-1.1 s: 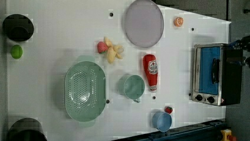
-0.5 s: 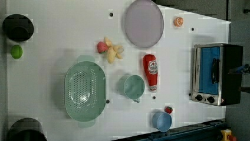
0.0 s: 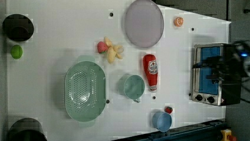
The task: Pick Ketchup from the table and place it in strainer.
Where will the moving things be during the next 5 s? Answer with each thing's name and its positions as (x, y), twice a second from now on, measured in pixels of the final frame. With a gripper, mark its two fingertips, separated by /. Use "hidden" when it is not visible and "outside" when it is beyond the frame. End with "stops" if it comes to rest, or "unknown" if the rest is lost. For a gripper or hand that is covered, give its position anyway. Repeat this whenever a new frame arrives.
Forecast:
red plush ketchup bottle: (151, 72) (151, 72) (151, 72) (151, 73) (154, 72) (171, 66) (160, 73) (136, 86) (117, 89) (99, 90) (85, 90)
black two-finger gripper: (193, 67)/(207, 78) (167, 71)/(172, 70) (156, 71)/(162, 71) (146, 76)/(152, 75) (148, 76)/(153, 75) (164, 71)/(169, 71) (152, 79)/(157, 79) (126, 91)/(133, 92) (116, 92)/(124, 93) (109, 91)/(119, 92) (116, 85)/(129, 88)

